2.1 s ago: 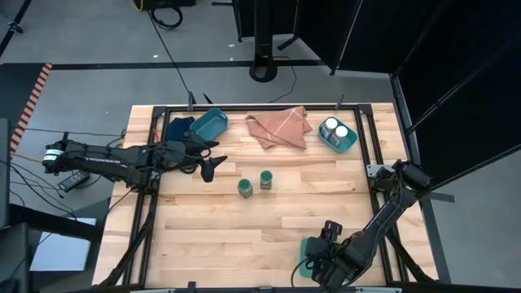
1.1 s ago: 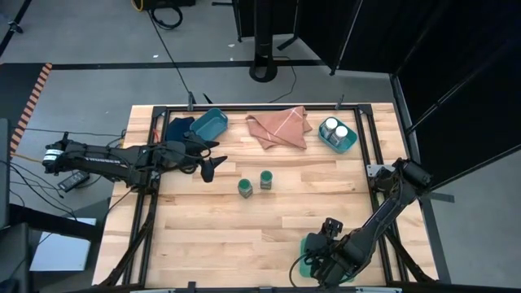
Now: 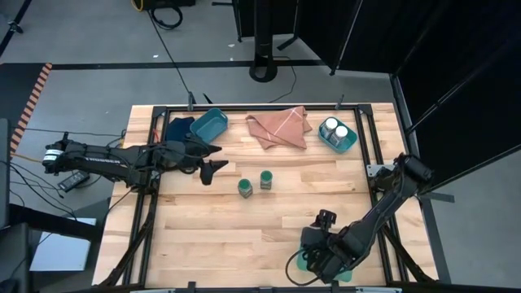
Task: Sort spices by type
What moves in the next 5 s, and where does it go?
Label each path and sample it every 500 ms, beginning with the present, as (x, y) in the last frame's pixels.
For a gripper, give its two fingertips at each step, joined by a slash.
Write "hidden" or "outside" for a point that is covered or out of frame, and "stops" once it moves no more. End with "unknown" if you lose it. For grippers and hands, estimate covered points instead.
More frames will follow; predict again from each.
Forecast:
green-capped spice jar: (266, 180) (266, 180) (266, 180) (266, 180) hidden hidden hidden hidden hidden (266, 180) (258, 167)
robot's left gripper: (222, 149)/(228, 162) (224, 151)/(226, 164) (188, 132)/(193, 144) (180, 135)/(183, 146) (183, 142)/(185, 153) (184, 144)/(186, 155) stops
robot's right gripper: (306, 250)/(312, 227) (301, 226)/(306, 205) (293, 184)/(303, 165) (261, 165)/(268, 145) (245, 168)/(252, 150) (256, 176)/(266, 161) (260, 182)/(265, 164) (261, 187)/(264, 169) (263, 184)/(265, 167) (265, 181)/(266, 170) (261, 174)/(264, 164)

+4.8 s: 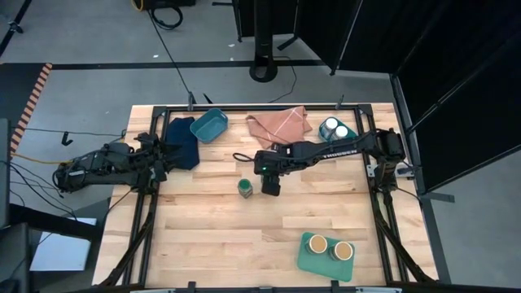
green-capped spice jar: (265, 177) (247, 151) (236, 136) (225, 122) (213, 108) (215, 116) (216, 123) (217, 128) stops
robot's left gripper: (184, 146)/(187, 157) (184, 145)/(187, 155) (184, 145)/(187, 155) (184, 145)/(187, 155) (184, 146)/(187, 155) (180, 137)/(186, 147) (198, 137)/(206, 152) (201, 131)/(206, 146) (206, 130)/(208, 145) (213, 129)/(214, 144) (217, 128)/(218, 143)
robot's right gripper: (264, 177)/(267, 168) (249, 154)/(253, 144) (237, 119)/(243, 110) (223, 106)/(229, 98) (213, 109)/(219, 102) (213, 112)/(219, 104) (216, 124)/(220, 115) (214, 130)/(218, 121) (215, 134)/(219, 125) stops

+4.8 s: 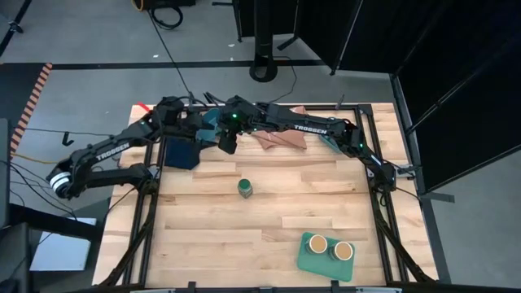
green-capped spice jar: (219, 132) (218, 131) (216, 130) (214, 129) (212, 128) (211, 121) (204, 122) (198, 123) (199, 126) (200, 129) (200, 131)
robot's left gripper: (218, 130)/(219, 144) (215, 125)/(217, 140) (216, 127)/(216, 141) (219, 127)/(219, 139) (220, 128)/(221, 137) (211, 112)/(217, 119) (202, 113)/(209, 118) (198, 118)/(205, 123) (200, 124)/(206, 129) (201, 127)/(208, 132) (200, 127)/(210, 133)
robot's right gripper: (216, 135)/(220, 126) (215, 135)/(218, 125) (212, 133)/(216, 123) (211, 132)/(214, 122) (210, 132)/(214, 122) (216, 109)/(222, 98) (222, 100)/(228, 89) (222, 103)/(229, 92) (222, 104)/(228, 94) (221, 106)/(227, 96) (221, 111)/(227, 100)

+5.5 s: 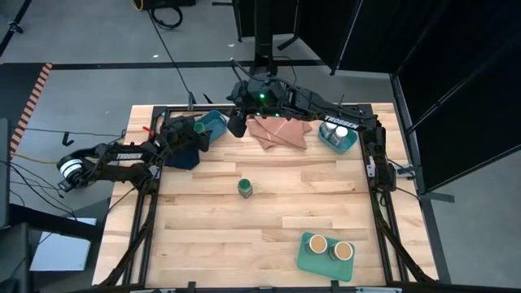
robot's left gripper: (203, 123)/(214, 131) (205, 117)/(216, 125) (202, 100)/(212, 112) (189, 95)/(193, 111) (183, 105)/(186, 120) (184, 108)/(187, 123) (185, 111)/(188, 126) stops
robot's right gripper: (221, 112)/(227, 100) (221, 112)/(227, 100) (253, 122)/(257, 107) (261, 165)/(260, 149) (247, 183)/(245, 163) (242, 184)/(241, 164) (245, 188)/(245, 169) (250, 191)/(251, 173) (252, 193)/(253, 176) (250, 188)/(251, 171) (248, 194)/(248, 177)

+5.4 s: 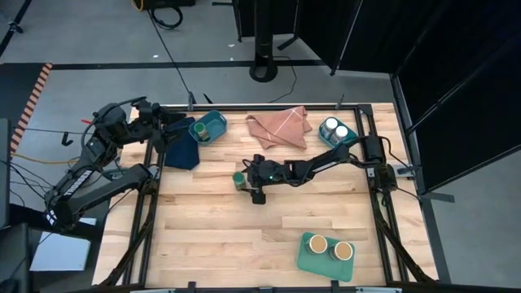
green-capped spice jar: (239, 181) (239, 179) (239, 178) (239, 178) (239, 178) (239, 175) (239, 173) (239, 171) (239, 167) (236, 165) (235, 164)
robot's left gripper: (187, 115)/(189, 127) (187, 115)/(189, 127) (187, 115)/(189, 127) (187, 115)/(189, 127) (187, 115)/(189, 127) (187, 116)/(189, 127) (188, 117)/(191, 129) (195, 120)/(197, 131) (209, 136)/(208, 149) (219, 139)/(217, 155) (222, 152)/(220, 169)
robot's right gripper: (240, 190)/(241, 174) (239, 186)/(240, 170) (239, 185)/(239, 170) (239, 184)/(239, 174) (239, 183)/(240, 173) (236, 183)/(238, 170) (232, 178)/(234, 168) (233, 180)/(235, 171) (232, 173)/(235, 164) (227, 169)/(230, 160) (229, 170)/(231, 161)

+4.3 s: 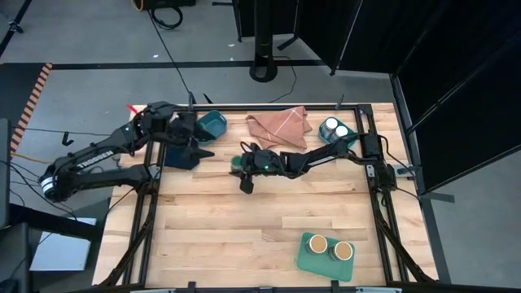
robot's left gripper: (216, 139)/(214, 154) (222, 150)/(220, 165) (229, 155)/(226, 172) (233, 156)/(230, 173) (235, 155)/(232, 172) (236, 153)/(233, 170) (236, 157)/(232, 174) (237, 159)/(233, 176) (237, 158)/(233, 176) (237, 159)/(234, 174) (238, 163)/(236, 175)

